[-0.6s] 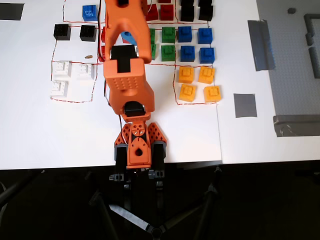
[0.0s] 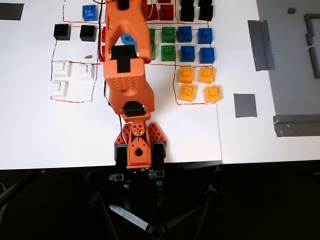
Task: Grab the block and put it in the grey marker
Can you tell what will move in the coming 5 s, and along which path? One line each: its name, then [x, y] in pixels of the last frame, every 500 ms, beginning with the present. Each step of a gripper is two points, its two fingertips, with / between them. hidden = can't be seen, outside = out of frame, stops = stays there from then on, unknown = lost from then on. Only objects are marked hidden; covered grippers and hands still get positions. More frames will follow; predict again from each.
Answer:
white block: [59, 89] [59, 89] [59, 89] [59, 89] hidden hidden hidden hidden hidden hidden [67, 86]
blue robot gripper: [119, 50]/[134, 49] [101, 62]/[116, 57] [83, 74]/[98, 65] [64, 85]/[77, 72] [52, 92]/[62, 76] [50, 95]/[60, 77] [51, 95]/[61, 78] [56, 96]/[64, 80] [58, 94]/[66, 81] [61, 93]/[69, 80] [63, 92]/[71, 80]

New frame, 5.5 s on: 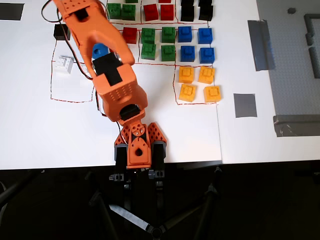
blue robot gripper: [97, 69]/[110, 62] [146, 61]/[159, 63] [202, 67]/[211, 77] [237, 81]/[243, 94] [247, 97]/[251, 111] [243, 98]/[247, 114] [241, 93]/[244, 115] [222, 74]/[232, 90] [173, 53]/[190, 61] [128, 54]/[148, 54] [118, 54]/[138, 53]

